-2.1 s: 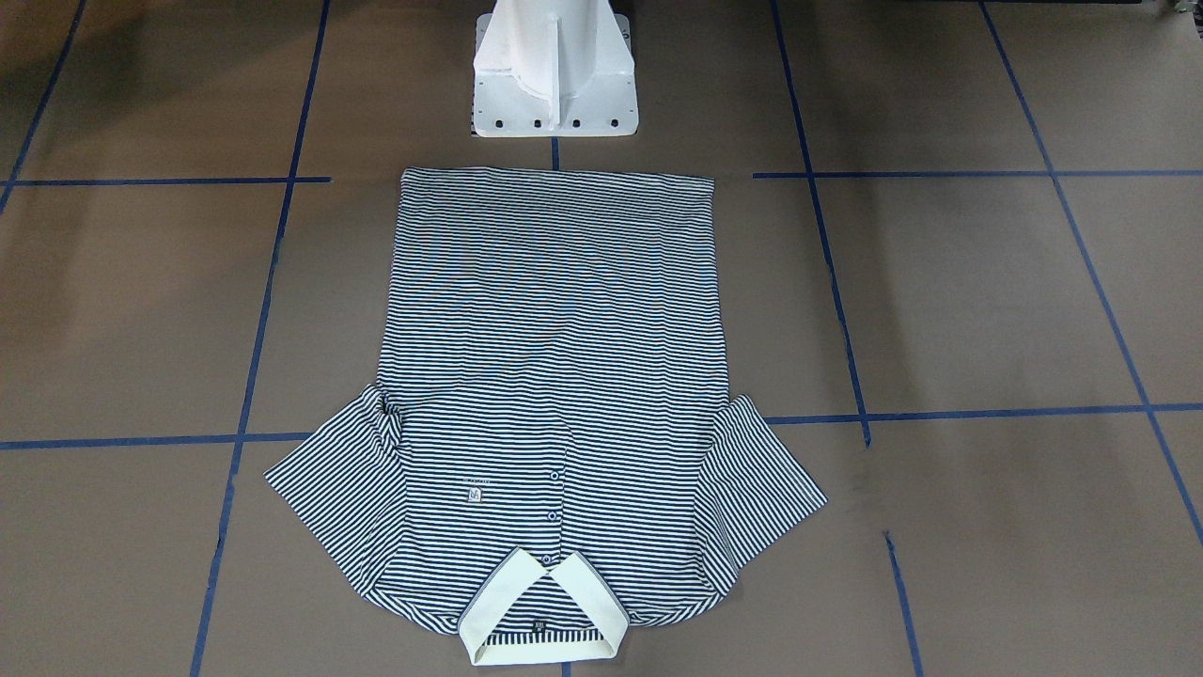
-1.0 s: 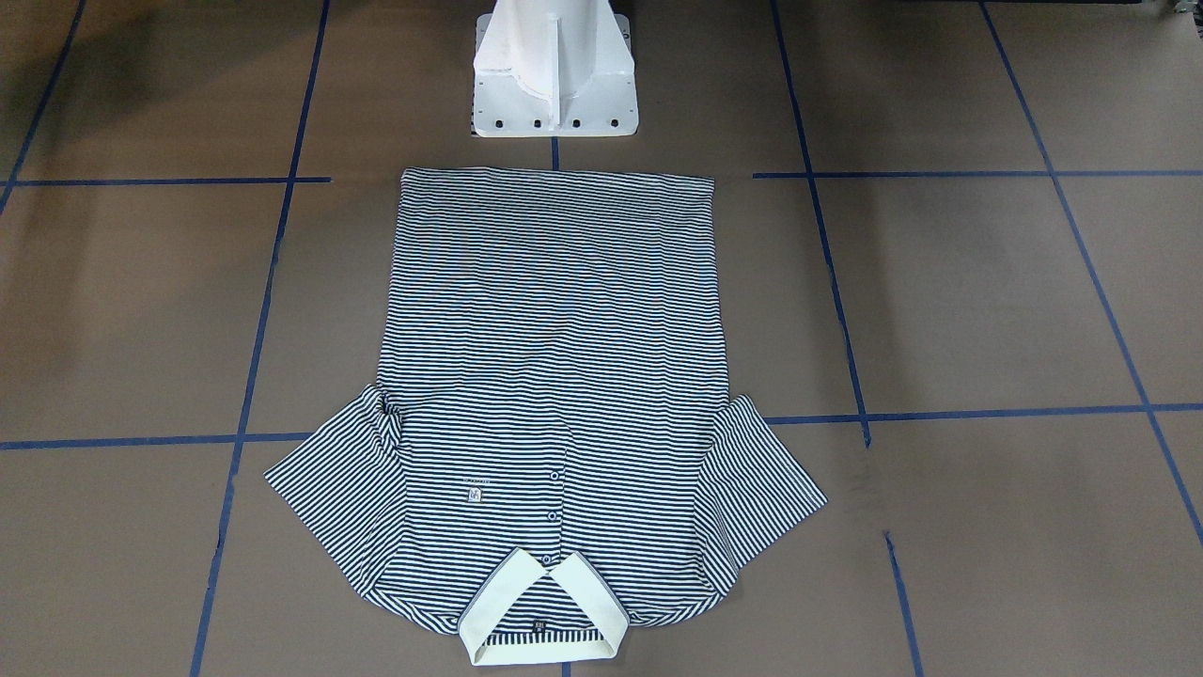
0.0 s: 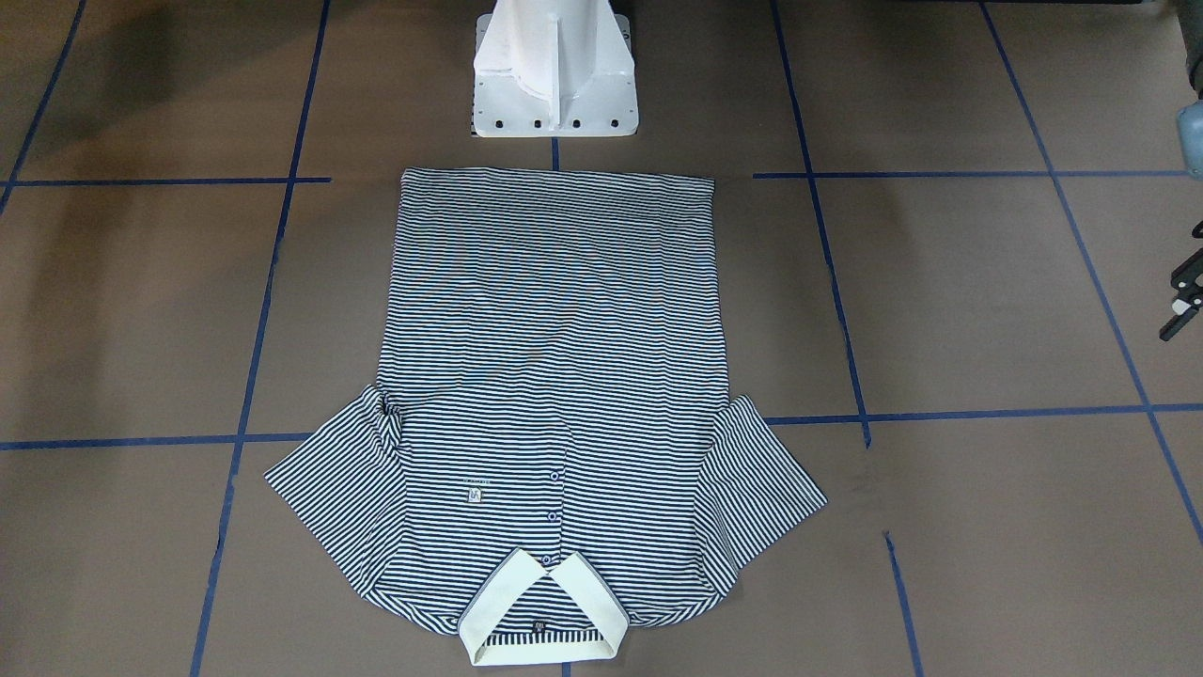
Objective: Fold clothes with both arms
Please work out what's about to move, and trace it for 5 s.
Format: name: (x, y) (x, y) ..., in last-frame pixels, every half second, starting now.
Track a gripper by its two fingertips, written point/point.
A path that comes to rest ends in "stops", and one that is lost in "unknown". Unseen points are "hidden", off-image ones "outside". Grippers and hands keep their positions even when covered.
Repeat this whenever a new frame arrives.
robot's left gripper: outside/(1166, 340) outside/(1142, 341) outside/(1141, 342) outside/(1140, 341) outside/(1139, 342) outside/(1138, 344) outside/(1137, 346) outside/(1136, 346) outside/(1136, 345) outside/(1134, 345) (1201, 405)/(1110, 348)
robot's right gripper: outside (123, 478)/(59, 469) (250, 503)/(210, 494) (283, 496)/(244, 489) (293, 490)/(255, 483) (291, 489)/(263, 484) (293, 487)/(293, 487) (377, 480)/(377, 480) (466, 479)/(466, 479) (497, 473)/(481, 467) (513, 473)/(448, 446)

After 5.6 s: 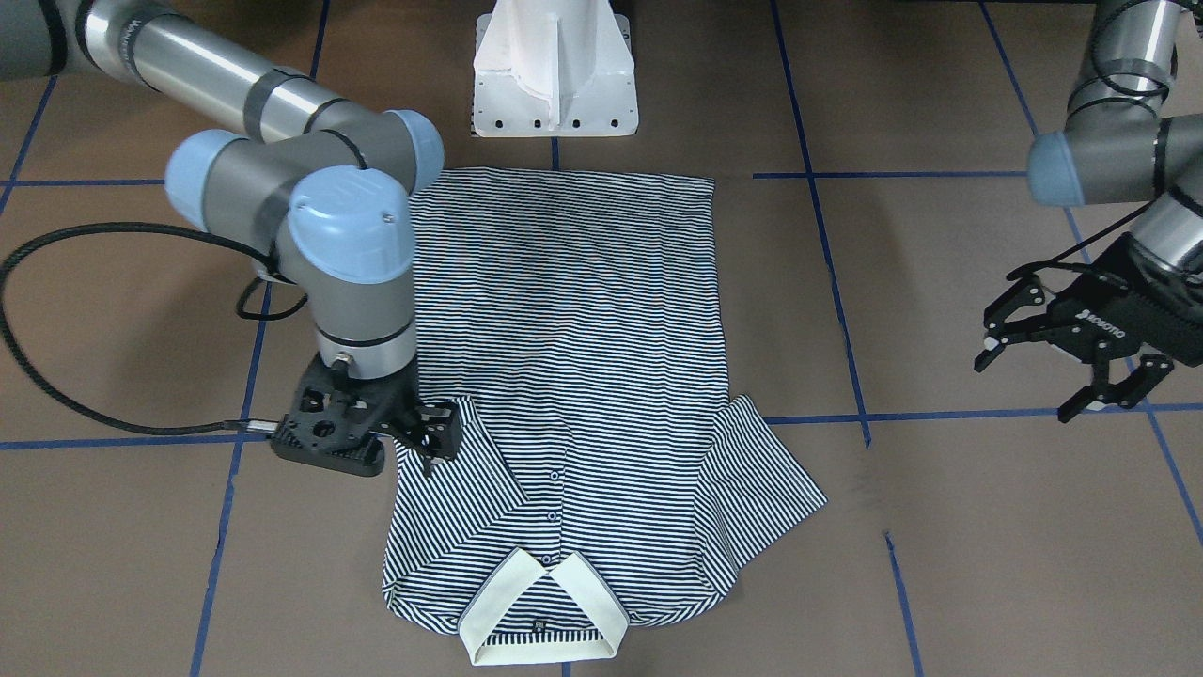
robot's left gripper: (1056, 417)/(978, 370) (929, 444)/(864, 425) (846, 475)/(810, 472) (827, 494)/(792, 493) (830, 499)/(796, 497) (837, 503)/(804, 502) (833, 505)/(805, 503) (820, 505)/(812, 505) (796, 510)/(795, 510) (740, 495)/(739, 495) (633, 455)/(632, 455)
robot's right gripper: (428, 469)/(347, 451) (275, 457)/(188, 464) (201, 446)/(116, 460) stops

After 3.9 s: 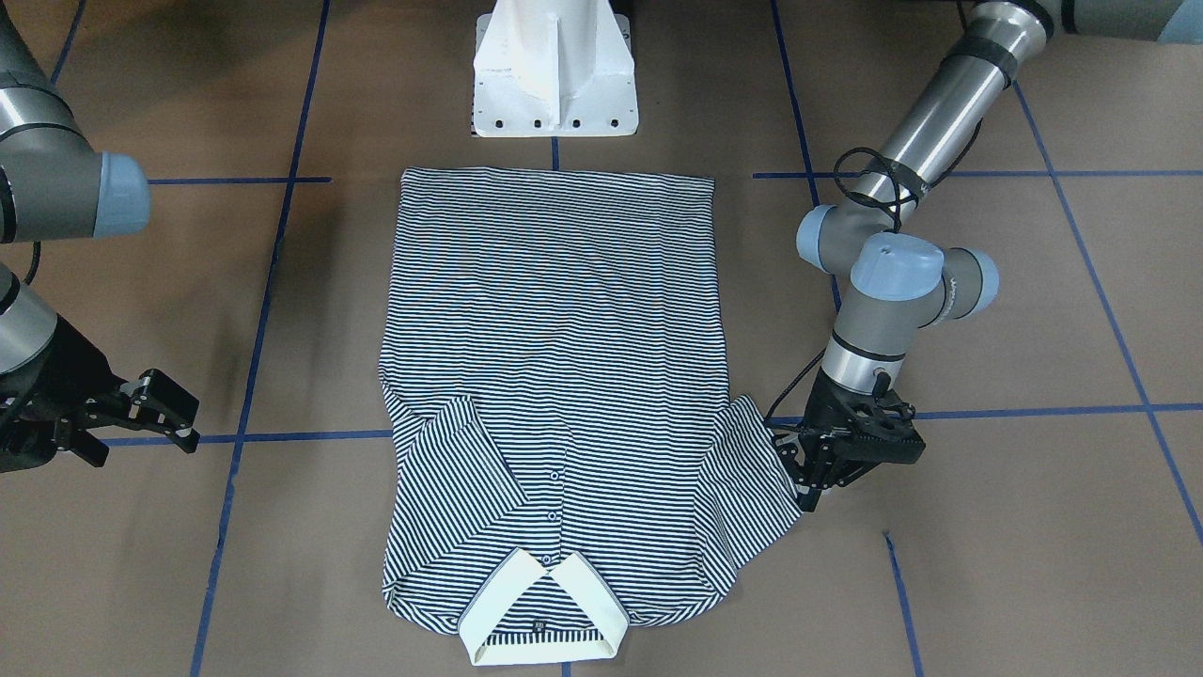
robot's left gripper: (804, 508)/(803, 508) (763, 504)/(763, 504) (657, 463)/(657, 463) (618, 452)/(609, 452) (639, 445)/(581, 437) (682, 390)/(612, 371) (704, 294)/(640, 270) (717, 222)/(664, 208) (733, 199)/(695, 193) (724, 187)/(693, 183) (719, 184)/(691, 181)
robot's right gripper: (193, 446)/(109, 459) (194, 446)/(109, 459) (194, 446)/(110, 459) (195, 445)/(110, 458) (199, 442)/(114, 455) (289, 378)/(215, 381) (388, 226)/(325, 222) (428, 178)/(372, 172) stops

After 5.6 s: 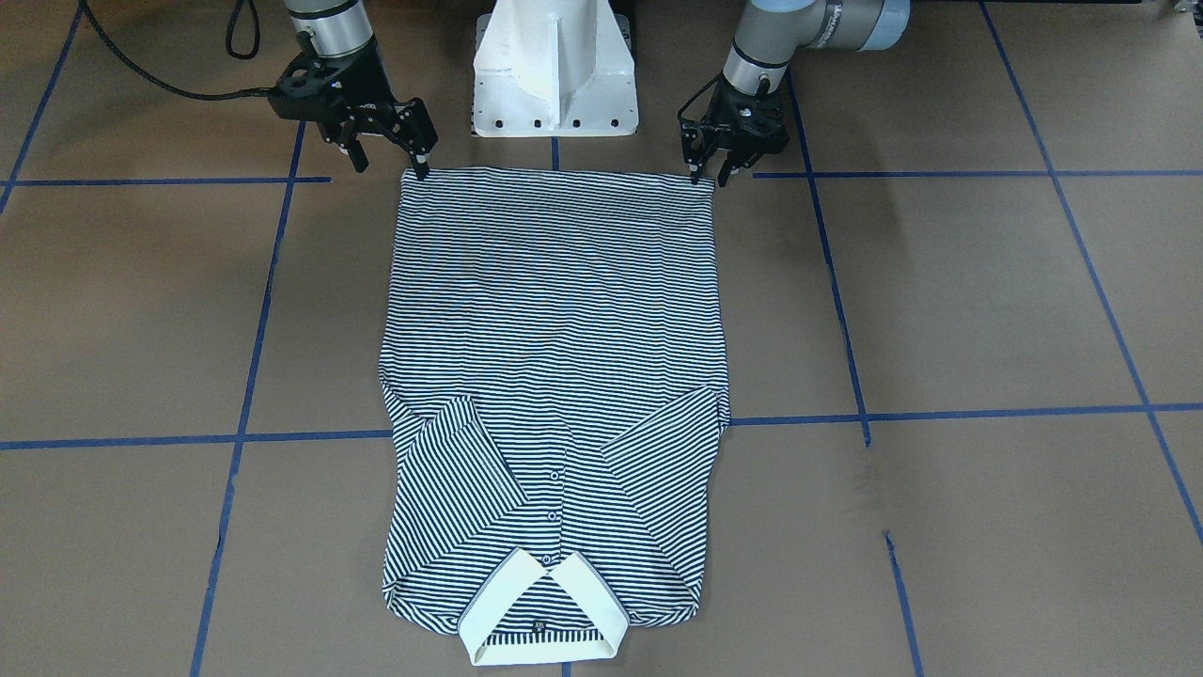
robot's left gripper: (718, 186)/(693, 183) (718, 187)/(693, 184) (711, 190)/(688, 188) (709, 190)/(687, 188) (701, 191)/(698, 191) (700, 192)/(699, 192) (692, 182)/(690, 182) stops
robot's right gripper: (423, 178)/(367, 172) (423, 178)/(367, 172) (423, 178)/(367, 172) (423, 178)/(366, 172) (423, 179)/(366, 173) (419, 179)/(367, 169) (418, 184)/(378, 172) (424, 181)/(386, 169) (422, 174)/(391, 163) (422, 175)/(394, 165) (415, 177)/(401, 172)

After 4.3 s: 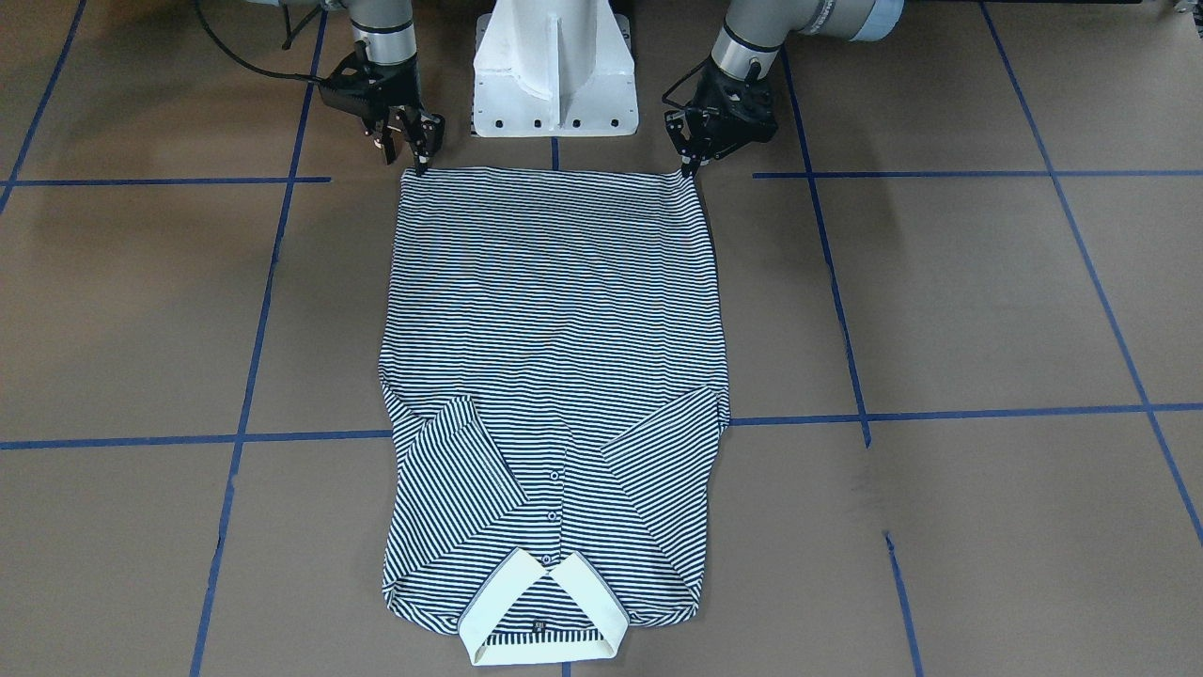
striped polo shirt with white collar: (553, 404) (552, 404) (551, 403) (551, 402) (548, 372) (546, 343) (544, 319) (550, 370) (553, 392) stops
robot's left gripper: (686, 177)/(685, 177) (686, 177)/(685, 177) (686, 177)/(685, 177) (682, 157)/(681, 157) (688, 50)/(686, 50) (688, 48)/(686, 48) (719, 133)/(717, 133) (747, 242)/(745, 242) (755, 370)/(753, 370) (754, 439)/(752, 439) (763, 450)/(743, 448)
robot's right gripper: (422, 174)/(393, 164) (420, 176)/(396, 167) (408, 176)/(407, 176) (395, 162)/(395, 162) (358, 51)/(358, 51) (354, 39)/(353, 38) (342, 119)/(342, 119) (348, 250)/(347, 250) (369, 376)/(369, 376) (363, 459)/(363, 459) (365, 469)/(355, 464)

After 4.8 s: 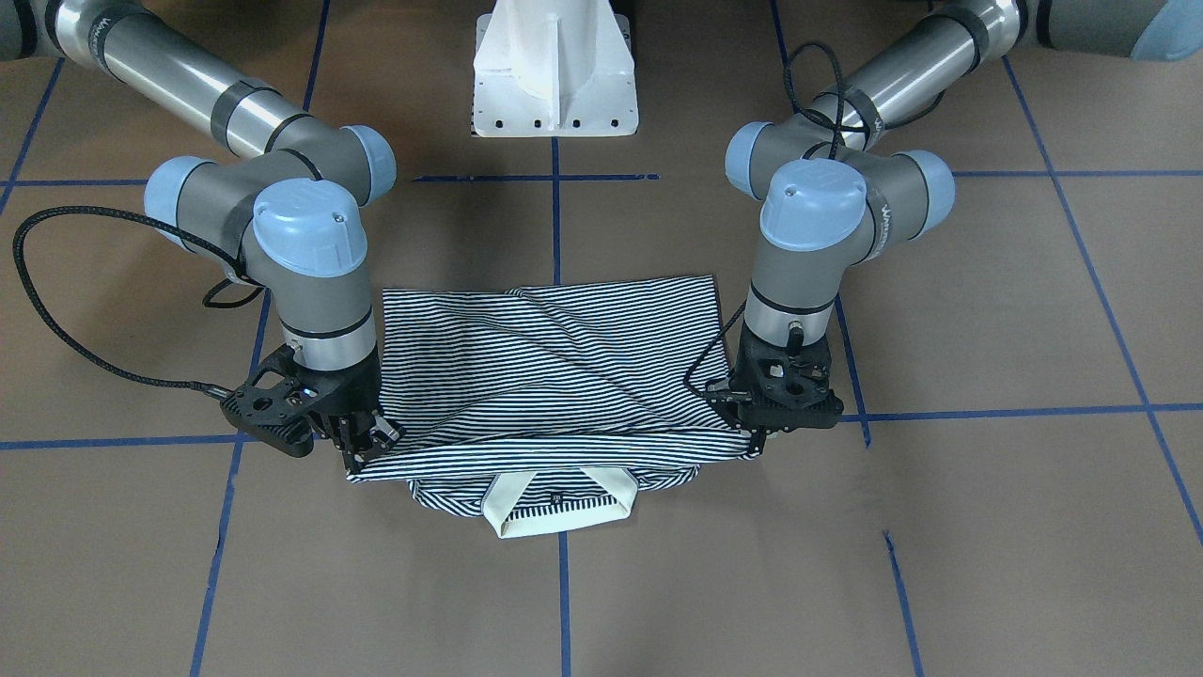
striped polo shirt with white collar: (553, 393) (553, 393) (553, 393) (553, 393) (553, 393) (553, 393) (553, 393) (553, 394) (554, 395) (594, 424) (634, 454)
robot's left gripper: (755, 449)/(753, 449) (777, 447)/(731, 439) (793, 409)/(720, 388) (765, 334)/(724, 325) (733, 298)/(710, 295) (723, 291)/(700, 287) (715, 287)/(697, 284) (704, 283)/(699, 283) (712, 291)/(711, 291) (784, 362)/(782, 361) (848, 484)/(846, 484)
robot's right gripper: (358, 467)/(358, 466) (382, 474)/(347, 459) (383, 463)/(307, 447) (373, 448)/(295, 434) (365, 442)/(288, 428) (357, 440)/(281, 426) stops

